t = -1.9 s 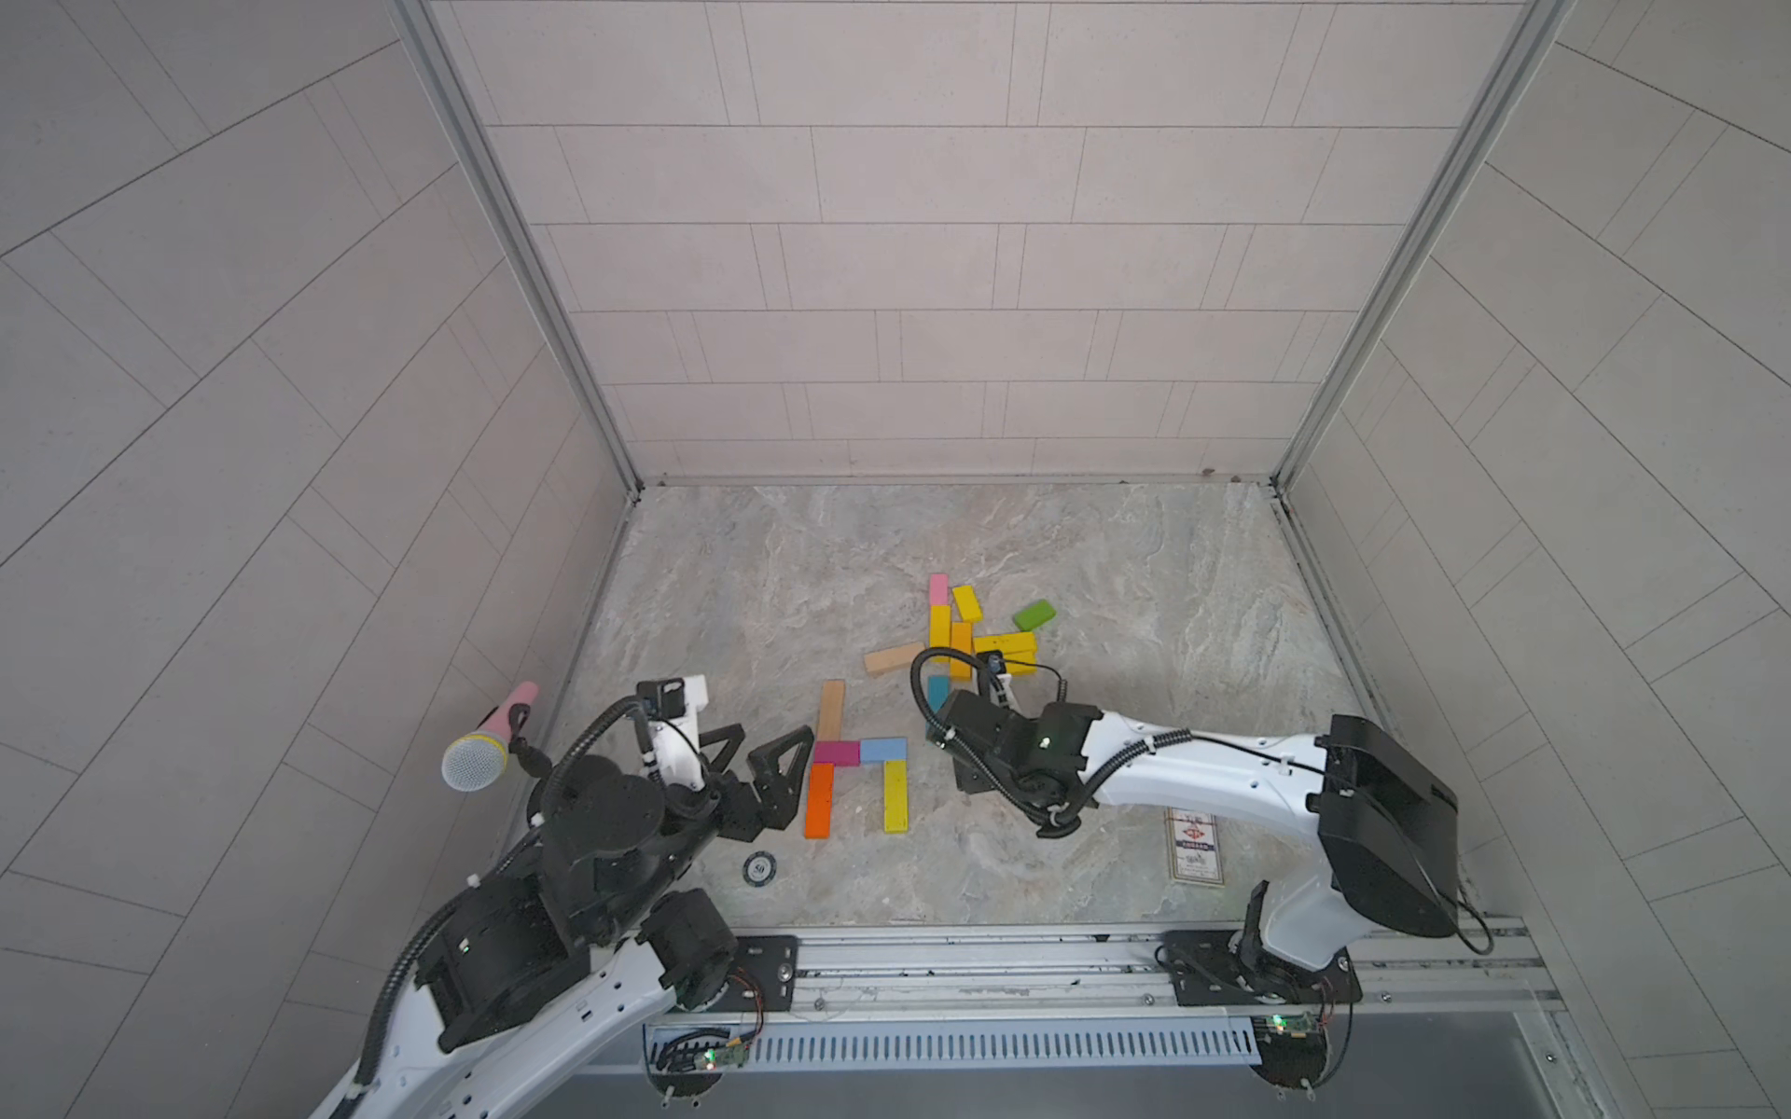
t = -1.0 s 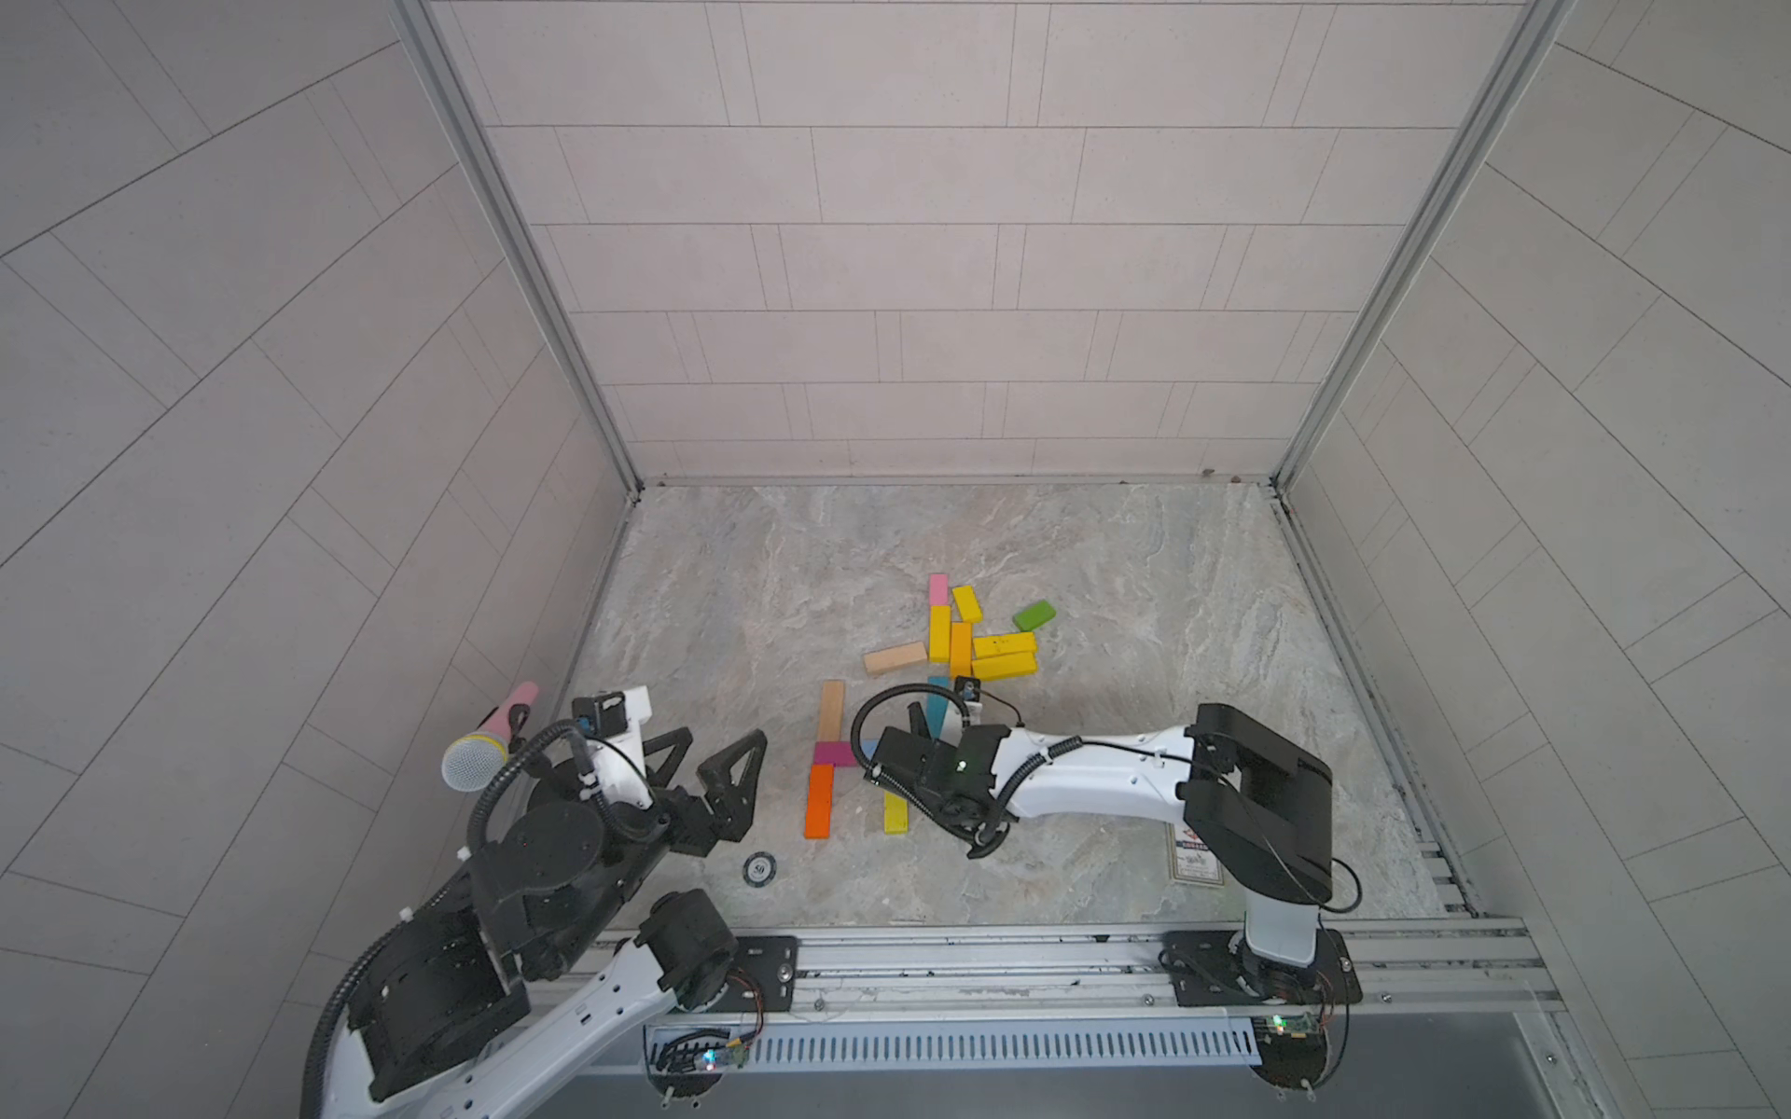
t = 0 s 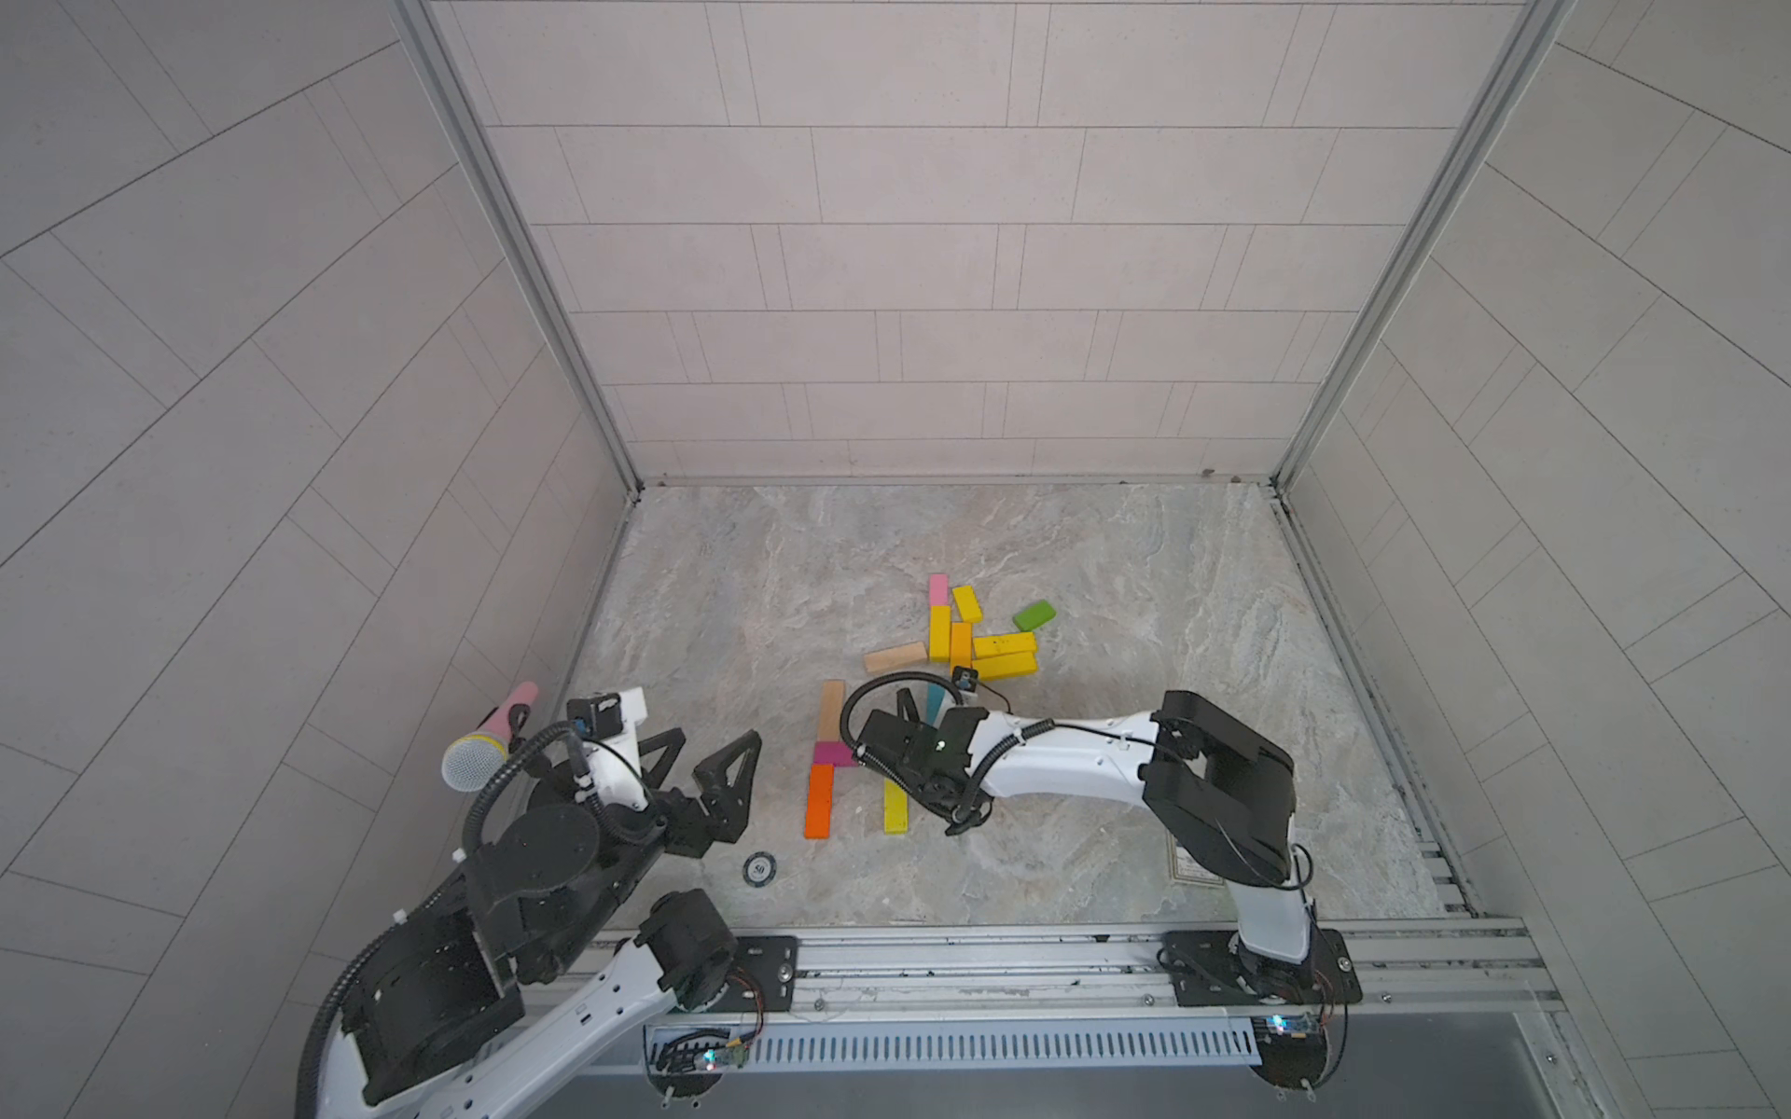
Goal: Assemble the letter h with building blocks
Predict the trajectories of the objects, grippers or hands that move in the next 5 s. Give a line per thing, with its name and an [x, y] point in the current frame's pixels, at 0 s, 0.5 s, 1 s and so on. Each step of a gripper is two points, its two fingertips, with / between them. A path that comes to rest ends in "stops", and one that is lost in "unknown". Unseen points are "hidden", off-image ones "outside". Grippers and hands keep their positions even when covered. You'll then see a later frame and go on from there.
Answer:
left gripper: [683, 730]/[756, 733] [680, 730]/[753, 733] [678, 730]/[753, 733] [670, 730]/[746, 733] [660, 730]/[738, 736] [657, 730]/[735, 736] [655, 730]/[733, 736] [655, 730]/[733, 736] [655, 730]/[733, 736] [667, 727]/[745, 731] [729, 709]/[805, 709]
right gripper: [907, 767]/[912, 739] [907, 764]/[912, 736] [907, 764]/[912, 734] [902, 746]/[901, 715] [889, 805]/[886, 769] [883, 818]/[880, 789] [878, 797]/[876, 775] [877, 783]/[876, 763] [875, 777]/[875, 758] [891, 768]/[889, 745] [979, 735]/[966, 692]

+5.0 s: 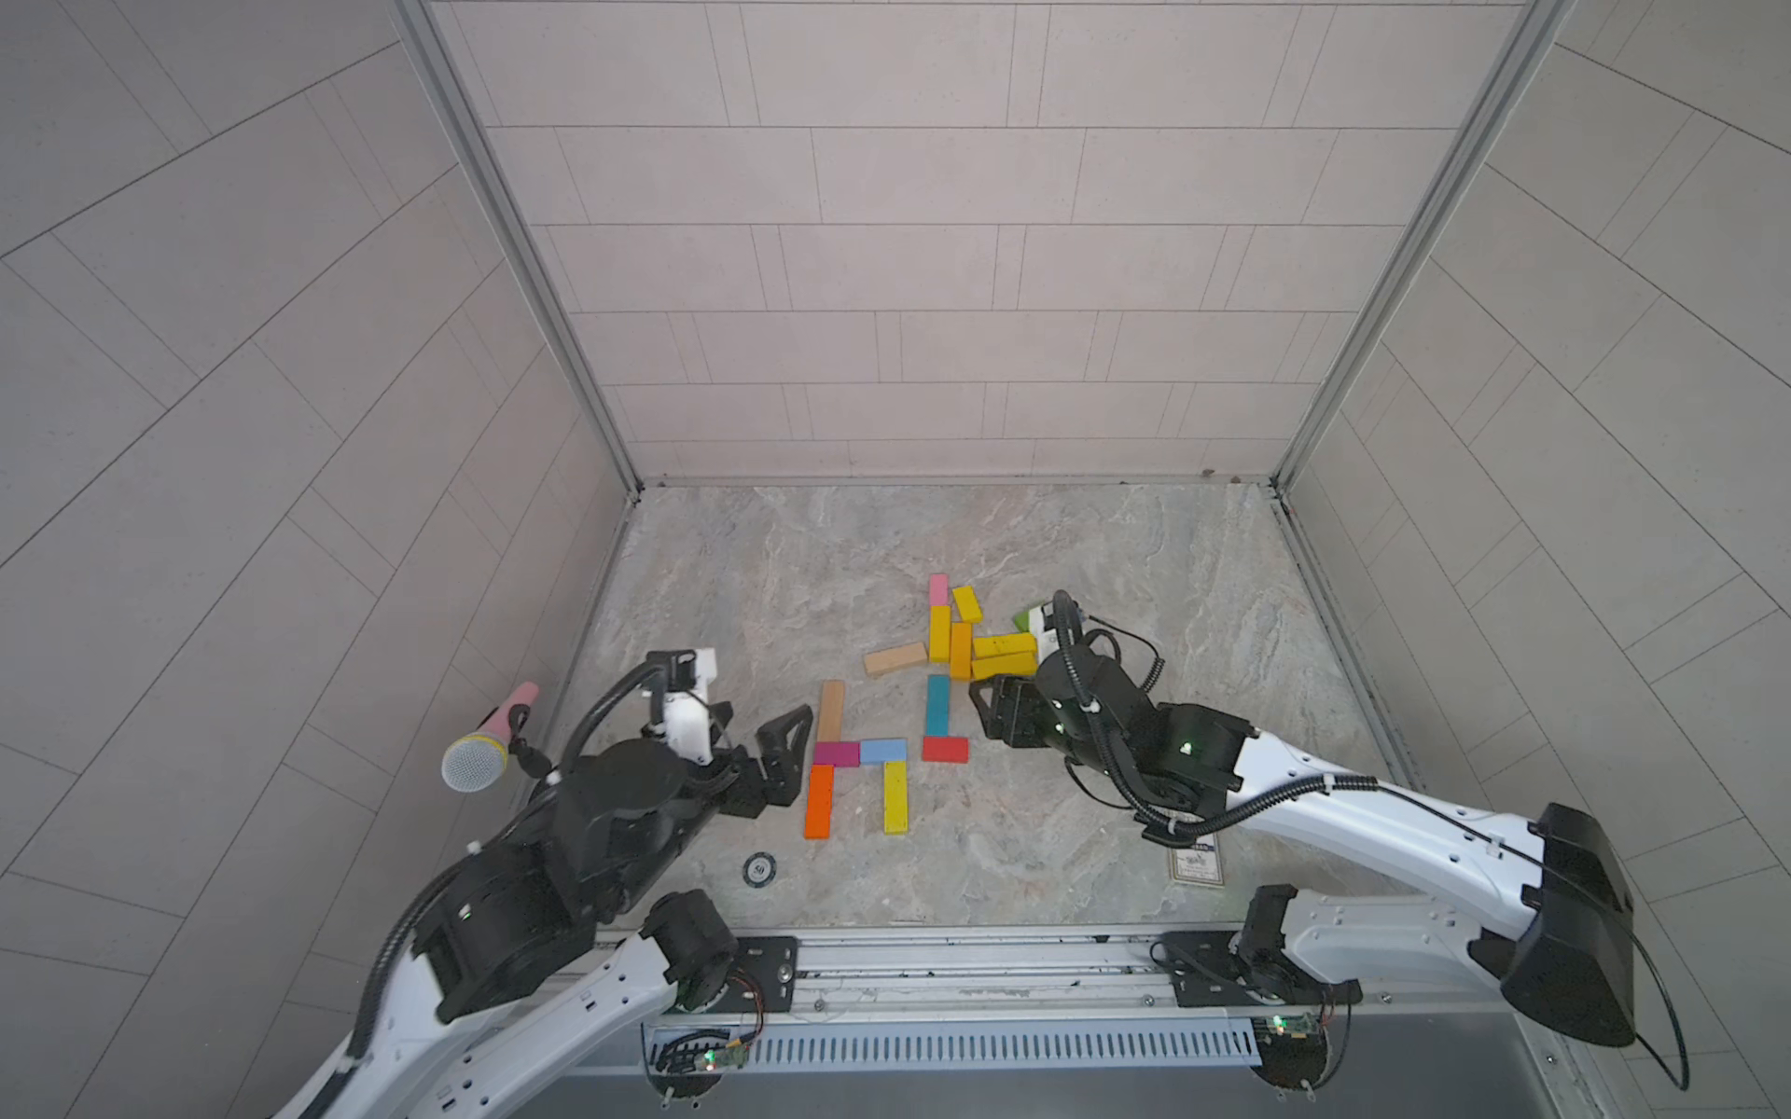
pink block: [937, 590] [937, 590] hidden hidden hidden hidden hidden hidden hidden [1030, 803] [1030, 803]
left gripper: [733, 708]/[809, 708] [891, 666]/[925, 666] [923, 601]/[966, 604] [923, 595]/[959, 600] [925, 591]/[953, 595] [942, 612]/[966, 618] [995, 719]/[1018, 733] [1017, 799]/[1042, 819] [981, 758]/[1025, 770] [880, 713]/[950, 729] [811, 713]/[884, 743]
right gripper: [985, 733]/[971, 688] [1057, 765]/[1045, 725] [1069, 775]/[1058, 736] [1075, 773]/[1064, 736] [1079, 770]/[1068, 734] [1105, 764]/[1094, 729] [1152, 752]/[1143, 712] [1168, 755]/[1163, 713] [1131, 778]/[1122, 740] [1063, 812]/[1047, 778] [1025, 826]/[1007, 792]

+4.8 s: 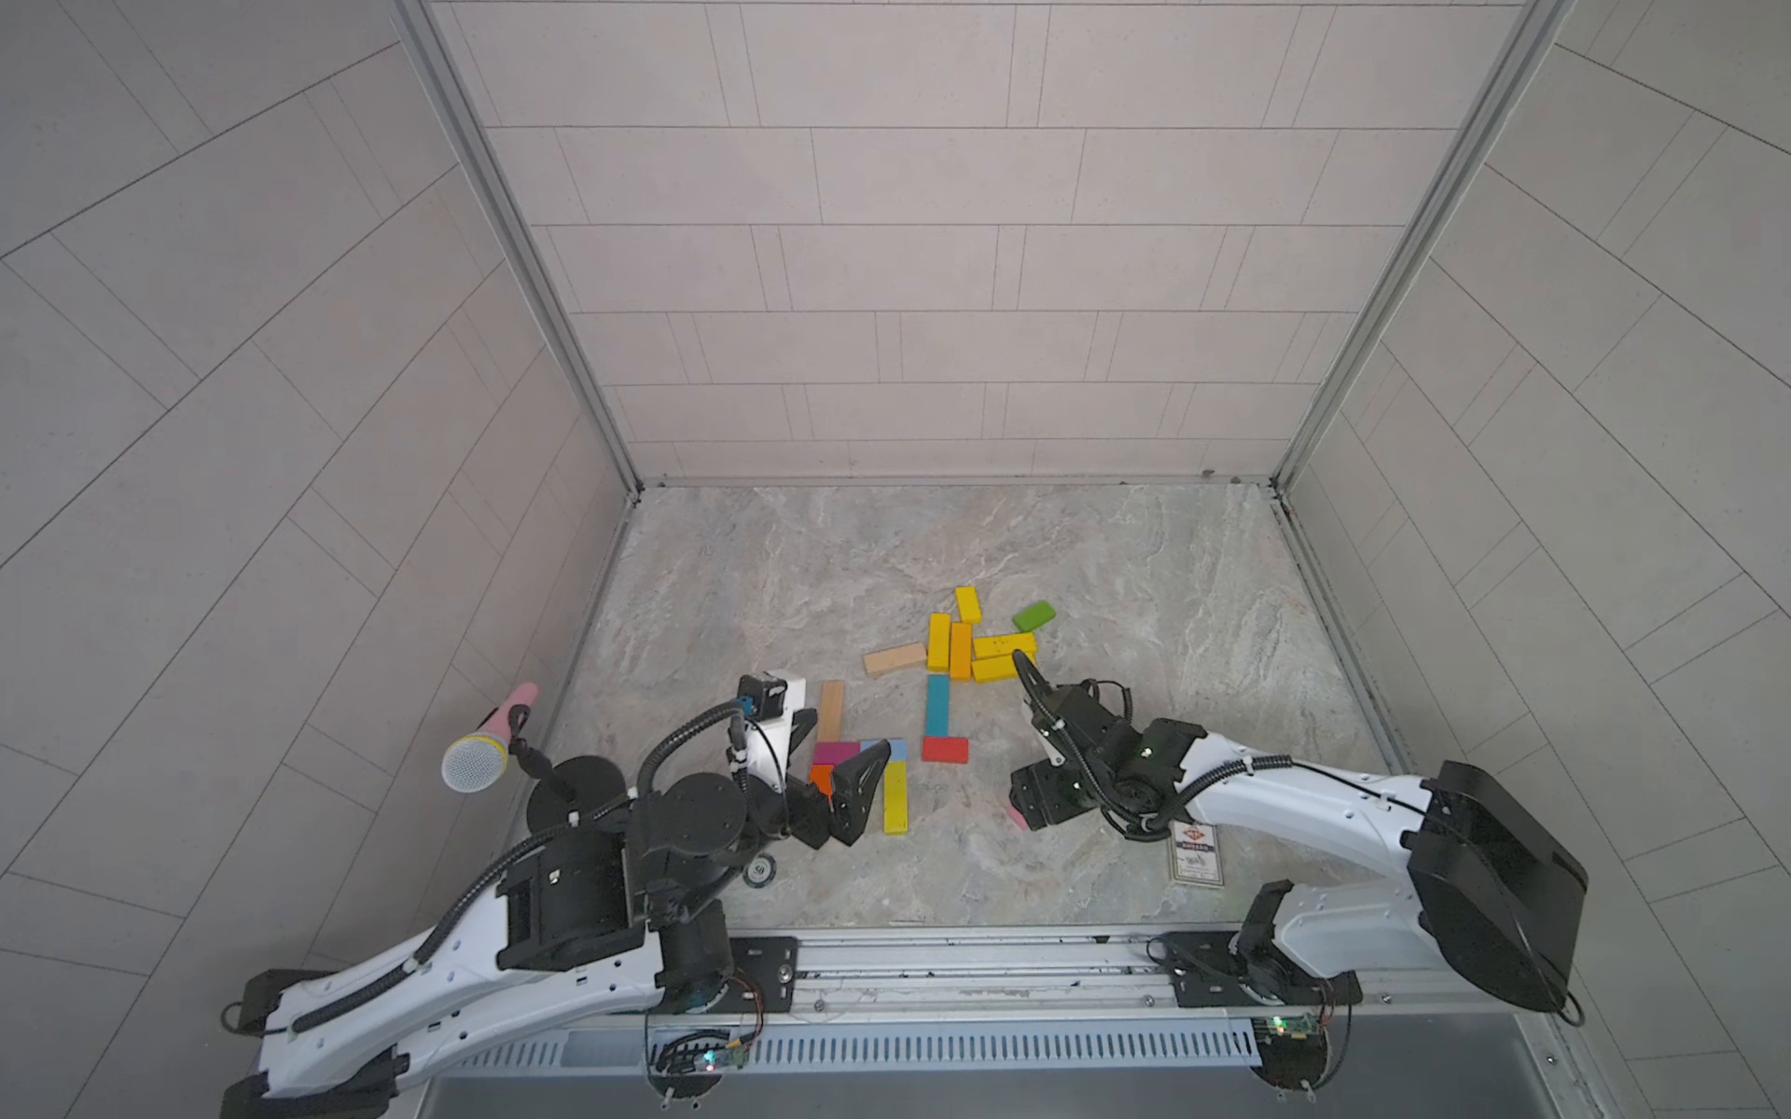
pink block: [1030, 803] hidden hidden hidden hidden hidden hidden hidden [996, 747] [996, 747] hidden
right gripper: [1027, 822]/[1010, 789] [1022, 831]/[1004, 795] [1021, 831]/[1002, 797] [997, 800]/[986, 769] [977, 773]/[974, 745] [974, 766]/[974, 740] [974, 764]/[974, 736] [971, 764]/[971, 736] [1002, 736]/[996, 697] [988, 753]/[979, 730] [982, 753]/[975, 732]

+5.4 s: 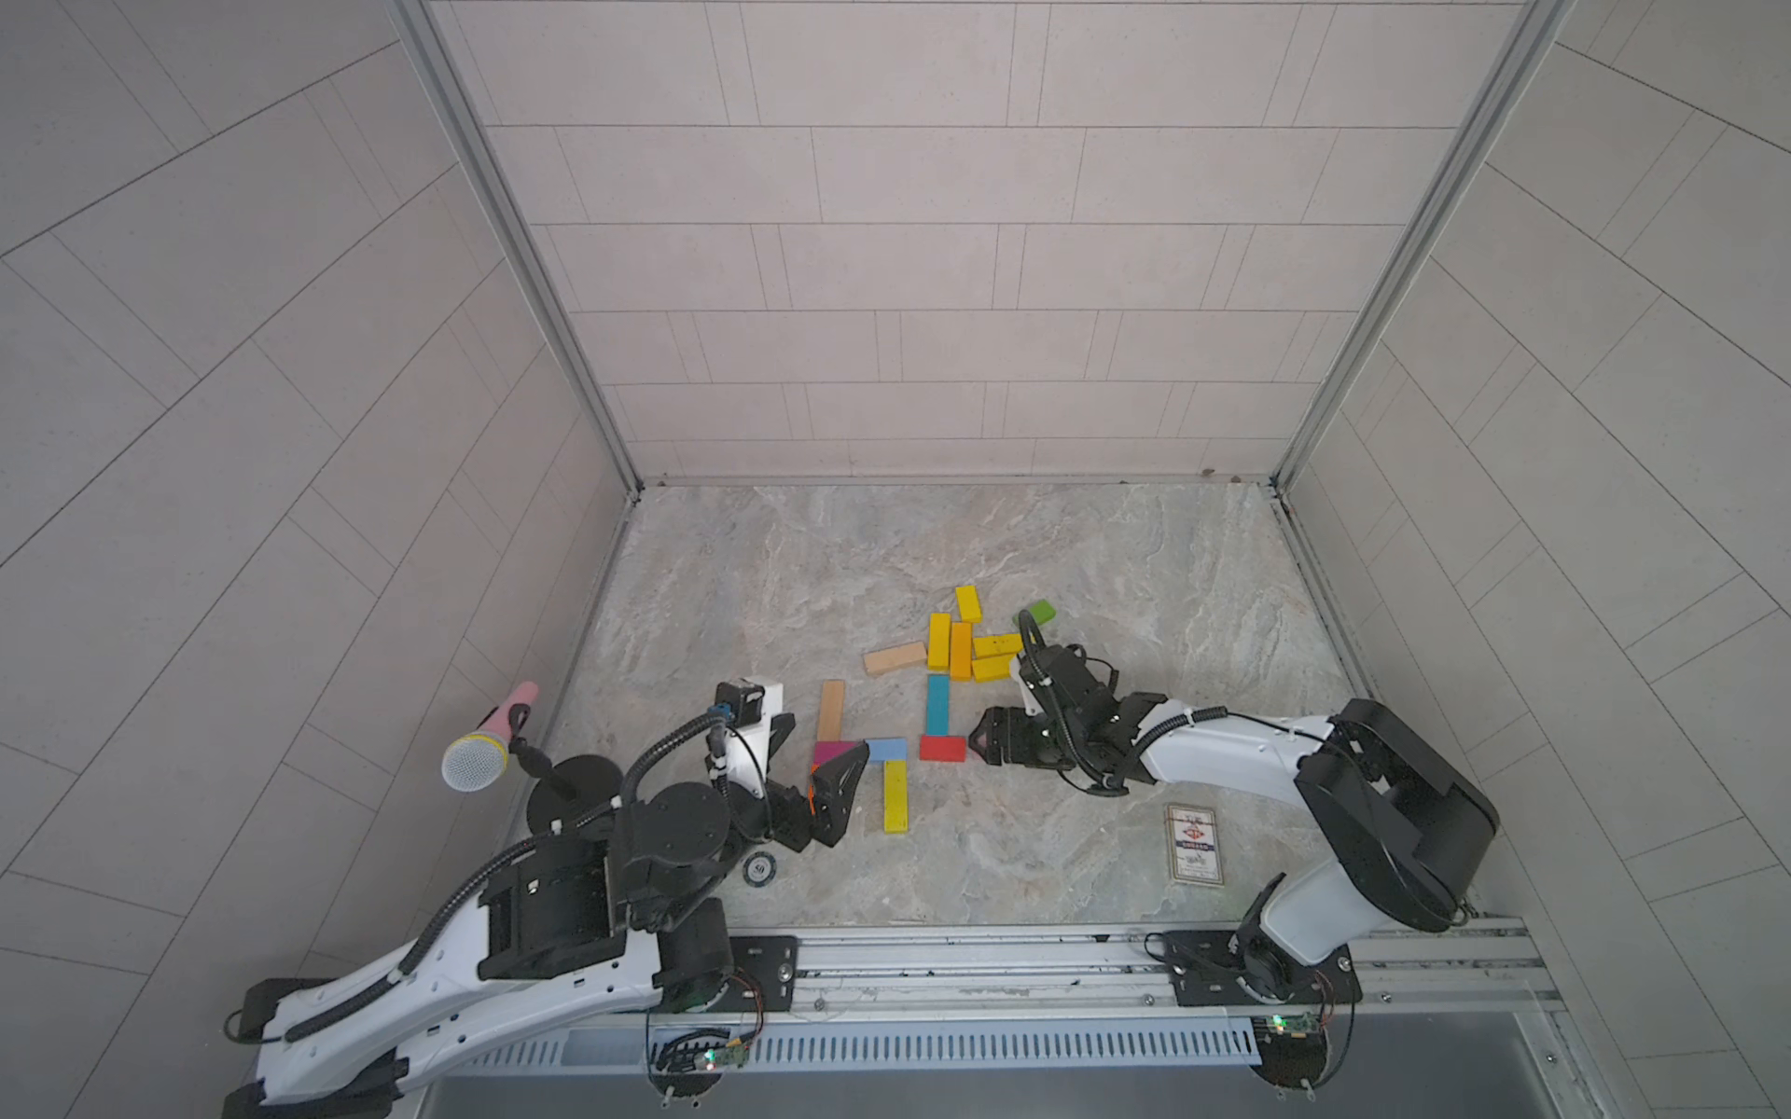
left gripper: [792, 716]/[865, 741] [792, 716]/[865, 741] [792, 716]/[865, 741] [800, 717]/[872, 742] [820, 719]/[890, 744] [892, 679]/[942, 692] [918, 656]/[957, 662] [888, 661]/[929, 668] [878, 658]/[917, 667] [877, 651]/[910, 659] [876, 643]/[904, 652]
right gripper: [977, 753]/[971, 733] [974, 753]/[968, 734] [971, 753]/[966, 736] [984, 744]/[975, 721] [1024, 722]/[1007, 683] [1061, 757]/[1042, 718] [1090, 778]/[1069, 739] [1100, 774]/[1078, 735] stops

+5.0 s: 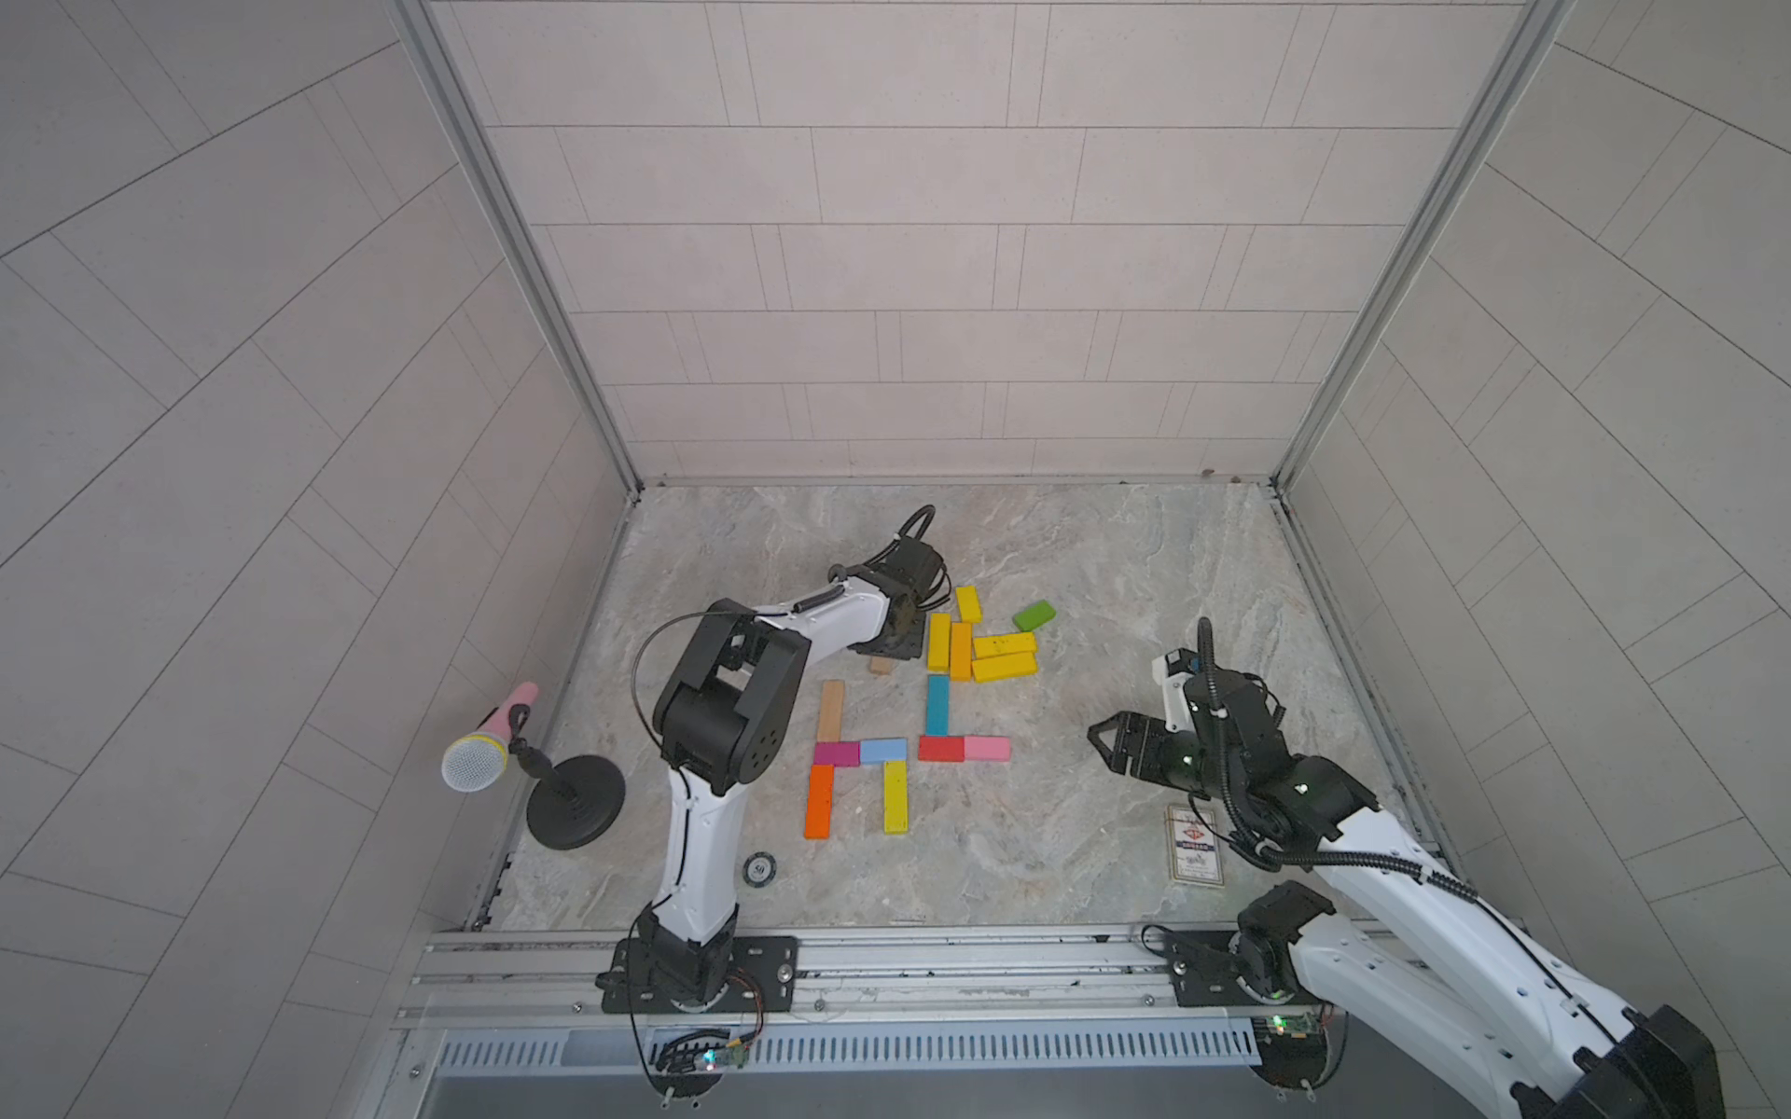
long tan wooden block: [887, 649] hidden hidden hidden hidden hidden hidden hidden [935, 803] [935, 803] hidden
left gripper: [876, 643]/[904, 652] [884, 663]/[912, 671] [912, 756]/[940, 763] [935, 829]/[963, 835] [935, 820]/[963, 826] [931, 811]/[958, 817] [924, 803]/[955, 809] [918, 761]/[963, 764] [865, 708]/[925, 710] [739, 722]/[809, 730] [716, 729]/[785, 739]
right gripper: [1111, 769]/[1089, 733] [1117, 764]/[1094, 727] [1121, 762]/[1099, 726] [1126, 761]/[1104, 725] [1133, 761]/[1111, 727] [1138, 760]/[1115, 726] [1139, 760]/[1117, 727] [1133, 783]/[1102, 744] [1086, 824]/[1043, 779] [988, 856]/[949, 817] [937, 833]/[914, 801]

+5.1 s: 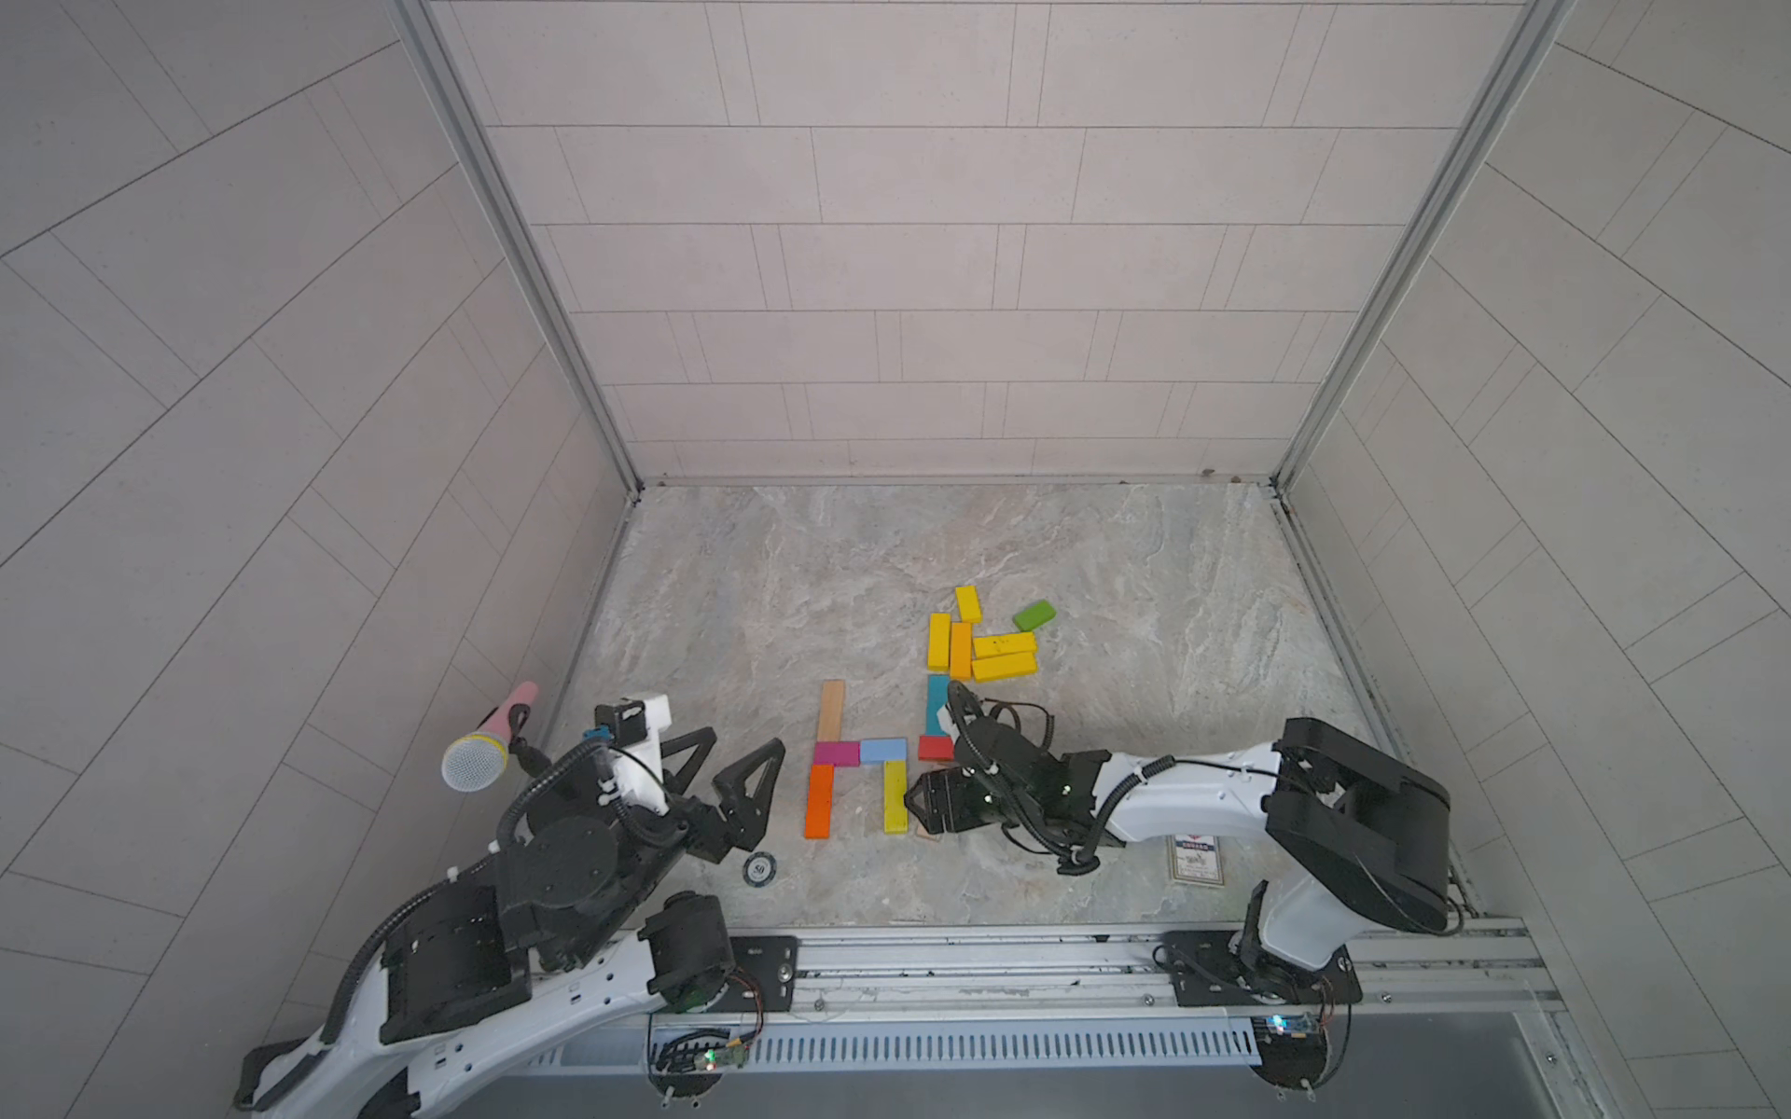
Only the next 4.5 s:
left gripper: [711, 730]/[781, 741] [706, 730]/[776, 741] [697, 729]/[767, 740] [670, 726]/[742, 734] [652, 730]/[722, 736] [652, 730]/[722, 736] [652, 730]/[722, 736] [661, 729]/[731, 737] [671, 728]/[743, 738] [680, 727]/[753, 739]
right gripper: [926, 828]/[907, 797] [926, 839]/[899, 805] [925, 861]/[892, 826] [916, 909]/[886, 881] [908, 894]/[880, 866] [904, 888]/[876, 859] [918, 880]/[888, 847] [930, 810]/[907, 774] [942, 723]/[929, 686] [935, 657]/[929, 618]

